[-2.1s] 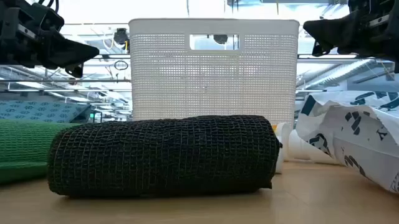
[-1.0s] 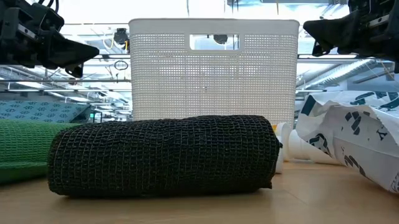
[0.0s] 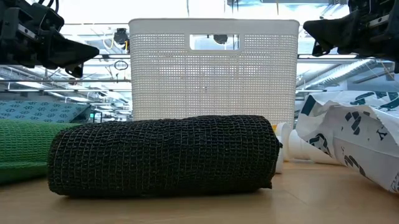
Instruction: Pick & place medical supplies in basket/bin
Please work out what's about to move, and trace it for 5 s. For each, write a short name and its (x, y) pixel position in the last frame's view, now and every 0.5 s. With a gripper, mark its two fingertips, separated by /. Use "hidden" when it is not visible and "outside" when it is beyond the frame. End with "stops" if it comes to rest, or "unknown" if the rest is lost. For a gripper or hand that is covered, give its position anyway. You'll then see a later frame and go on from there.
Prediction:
robot's left gripper: (98, 52)/(96, 51) (98, 52)/(97, 51) (98, 33)/(97, 31) (100, 39)/(99, 37) (100, 41)/(99, 40) (101, 43)/(100, 41) (101, 46)/(100, 45) stops
robot's right gripper: (305, 39)/(305, 39) (305, 39)/(305, 39) (305, 36)/(305, 36) (307, 23)/(307, 23) outside outside outside outside outside outside outside

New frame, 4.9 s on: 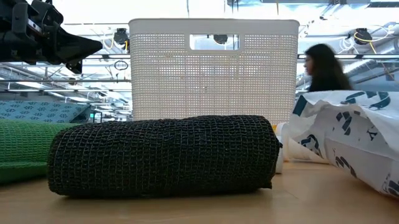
white printed paper pouch: (360, 137) (360, 137) (360, 137) (360, 137) (360, 136) (363, 129) (380, 94) hidden hidden (377, 2) hidden
robot's left gripper: (101, 46)/(100, 45) (101, 48)/(100, 47) (101, 49)/(100, 48) (101, 49)/(100, 48) (101, 55)/(100, 54) (101, 55)/(100, 54) (101, 55)/(100, 54) (101, 55)/(100, 54) (101, 55)/(100, 54) (100, 57)/(99, 56) (100, 62)/(99, 61)

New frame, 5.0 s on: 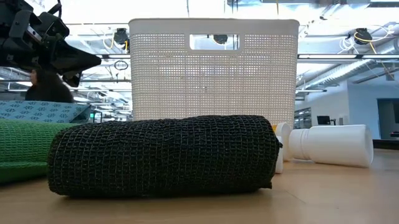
white printed paper pouch: hidden hidden (262, 5) (230, 39) hidden hidden hidden hidden hidden hidden hidden
robot's left gripper: (100, 62)/(99, 61) (100, 62)/(99, 61) (100, 61)/(99, 60) (100, 63)/(99, 62) (99, 69)/(98, 68) (99, 69)/(98, 68) (99, 70)/(98, 69) stops
robot's right gripper: outside outside outside (227, 6)/(227, 6) (207, 62)/(207, 62) (209, 102)/(209, 102) (209, 120)/(209, 120) (208, 130)/(208, 130) (208, 116)/(204, 112) (210, 32)/(209, 32) (265, 8)/(265, 8)

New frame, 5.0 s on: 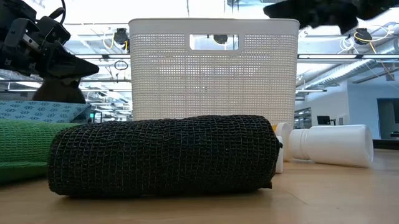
green bandage roll: (44, 149) (44, 149) (44, 149) (44, 149) (44, 149) (44, 149) (44, 149) (44, 149) (44, 149) (46, 144) (50, 118)
robot's left gripper: (97, 72)/(96, 71) (97, 76)/(96, 75) (99, 66)/(98, 65) (103, 49)/(102, 48) (125, 1)/(125, 1) outside outside (82, 52)/(108, 21) (71, 85)/(107, 69) (29, 152)/(60, 146) (35, 171)/(48, 170)
robot's right gripper: (265, 8)/(265, 8) (287, 24)/(287, 24) (295, 22)/(295, 22) (294, 26)/(294, 26) (294, 25)/(294, 25) (294, 26)/(294, 26) stops

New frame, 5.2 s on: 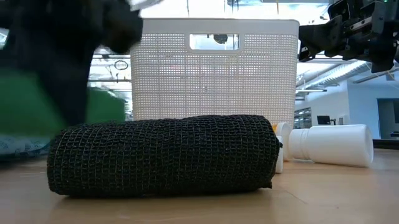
green bandage roll: (51, 107) hidden hidden (123, 26) (142, 25) (181, 31) (203, 76) hidden hidden hidden hidden
robot's left gripper: (71, 126)/(75, 122) outside outside (131, 24)/(131, 23) (136, 22)/(137, 20) (201, 35)/(202, 35) (213, 97)/(215, 97) (204, 123)/(206, 123) (203, 127)/(207, 127) (204, 88)/(212, 87) (164, 6)/(160, 3)
robot's right gripper: (293, 29)/(293, 29) (293, 32)/(293, 32) (293, 34)/(293, 34) (292, 30)/(292, 30) (289, 39)/(289, 39) (290, 35)/(290, 35) (289, 40)/(289, 40) (289, 43)/(289, 43) (289, 43)/(289, 43) (289, 46)/(289, 46) (289, 49)/(289, 49)

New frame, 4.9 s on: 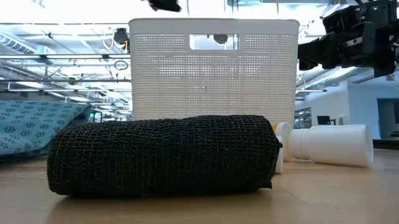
white pill bottle: (332, 146) (332, 146) (332, 146) (332, 146) (332, 146) (332, 146) (332, 146) (332, 146) (332, 146) (331, 135) (330, 124)
robot's left gripper: (178, 10)/(174, 5) (138, 11)/(138, 11) (130, 42)/(130, 42) (128, 50)/(128, 50) (128, 50)/(128, 50) (129, 51)/(128, 49) (129, 45)/(129, 45) (129, 45)/(128, 44) (129, 49)/(128, 48) stops
robot's right gripper: (289, 48)/(289, 48) (289, 49)/(289, 49) (289, 50)/(289, 50) outside outside outside outside/(327, 9) (340, 58)/(328, 81) (327, 99)/(320, 117) (337, 158)/(328, 164) (326, 81)/(314, 94)

